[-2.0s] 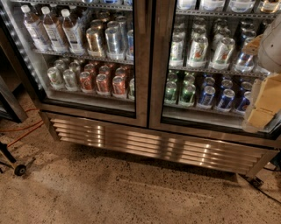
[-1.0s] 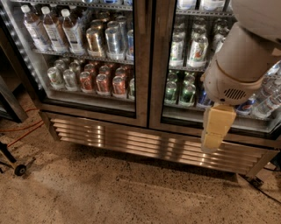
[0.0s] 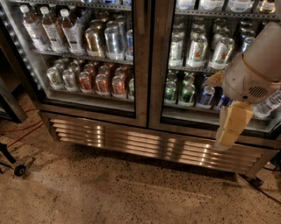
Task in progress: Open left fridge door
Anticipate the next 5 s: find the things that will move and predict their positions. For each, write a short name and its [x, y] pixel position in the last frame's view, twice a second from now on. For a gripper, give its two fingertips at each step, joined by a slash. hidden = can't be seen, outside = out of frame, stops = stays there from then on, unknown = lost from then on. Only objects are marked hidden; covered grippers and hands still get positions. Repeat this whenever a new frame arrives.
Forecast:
gripper: [206, 81]/[220, 148] [201, 86]/[223, 148] [198, 85]/[219, 147] [198, 85]/[214, 149] [200, 82]/[206, 149] [199, 84]/[209, 149] [189, 88]/[214, 150] [188, 89]/[213, 149] [193, 89]/[211, 151] [200, 87]/[206, 152] [198, 89]/[208, 152]

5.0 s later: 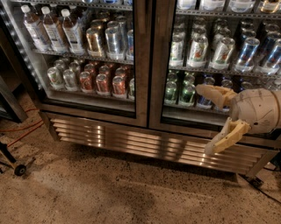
gripper: [198, 89]/[208, 152] [194, 91]/[211, 151] [197, 91]/[212, 151] [198, 86]/[209, 147] [199, 70]/[211, 137] [188, 68]/[199, 135] [170, 67]/[180, 136] [165, 65]/[173, 134] [160, 63]/[167, 132] [156, 60]/[161, 127] [155, 53]/[158, 115]

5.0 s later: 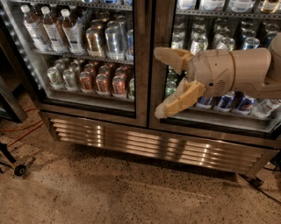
steel-framed glass fridge door: [83, 57] [87, 60] [90, 62] [93, 64] stops
gripper: [155, 53]/[158, 115] [155, 49]/[156, 110] [155, 46]/[154, 105] [156, 42]/[153, 99] [157, 36]/[153, 92] [163, 26]/[157, 80] [174, 25]/[165, 77] [173, 29]/[162, 79] [173, 30]/[159, 79] [172, 27]/[157, 76] [169, 19]/[150, 65]

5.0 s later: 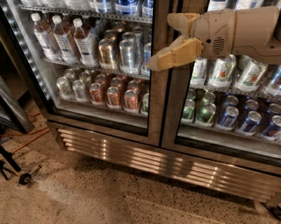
steel-framed glass fridge door: [93, 64] [93, 64] [93, 64] [93, 64] [93, 64] [99, 64] [115, 66] [115, 66] [115, 66] [114, 65] [113, 65]
gripper: [169, 19]/[150, 65] [171, 27]/[153, 68] [171, 27]/[152, 63] [170, 24]/[151, 57] [169, 24]/[151, 56] [172, 24]/[153, 53] [181, 22]/[154, 46] [179, 23]/[152, 45] [169, 25]/[152, 37] [160, 25]/[154, 31] [160, 25]/[155, 30]

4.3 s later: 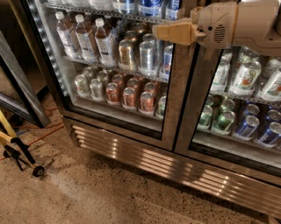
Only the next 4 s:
steel-framed glass fridge door: [115, 66] [113, 65] [112, 64] [87, 69] [33, 107] [25, 152] [21, 160] [12, 171] [3, 142]

